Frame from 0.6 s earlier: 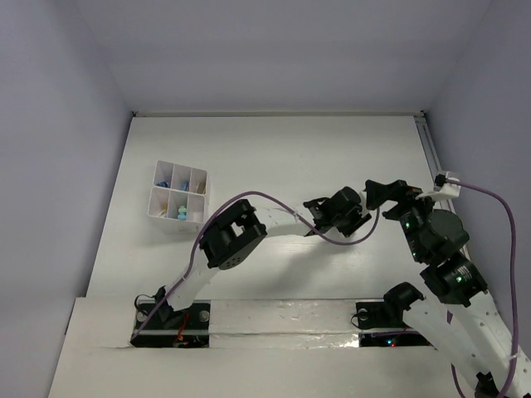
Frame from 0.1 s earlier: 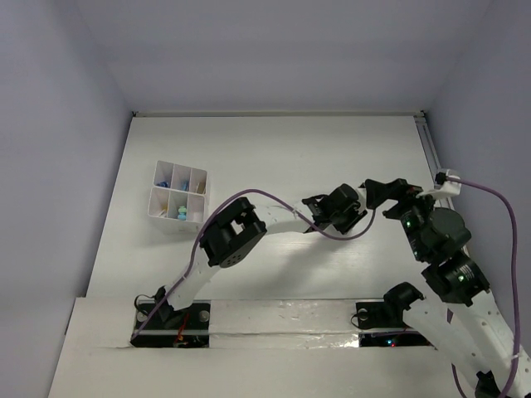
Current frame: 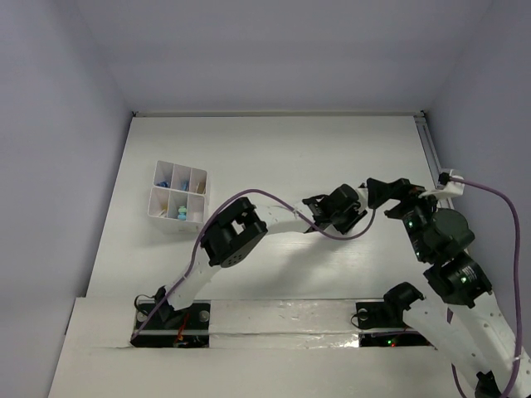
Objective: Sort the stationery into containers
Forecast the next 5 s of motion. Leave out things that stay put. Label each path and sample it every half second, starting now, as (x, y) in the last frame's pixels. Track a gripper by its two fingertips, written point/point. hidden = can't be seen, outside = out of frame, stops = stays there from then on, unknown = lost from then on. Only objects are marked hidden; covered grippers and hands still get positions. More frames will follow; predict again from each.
small black-handled scissors: hidden hidden hidden hidden hidden hidden (227, 161) (203, 176) (199, 181) (200, 193) (200, 209)
robot's left gripper: (348, 221)/(351, 226) (347, 218)/(354, 227) (347, 212)/(354, 220) (343, 212)/(348, 218) (347, 215)/(347, 215) (309, 156)/(309, 156) (236, 164)/(236, 164) (214, 176)/(214, 176) (204, 179)/(204, 179) (199, 183)/(199, 183) (189, 183)/(200, 178)
robot's right gripper: (371, 176)/(398, 182) (373, 175)/(400, 181) (371, 176)/(398, 181) (370, 176)/(397, 181) (368, 176)/(395, 181) (363, 179)/(389, 181) (351, 184)/(375, 182) (345, 188)/(369, 185) (342, 188)/(366, 185) stops

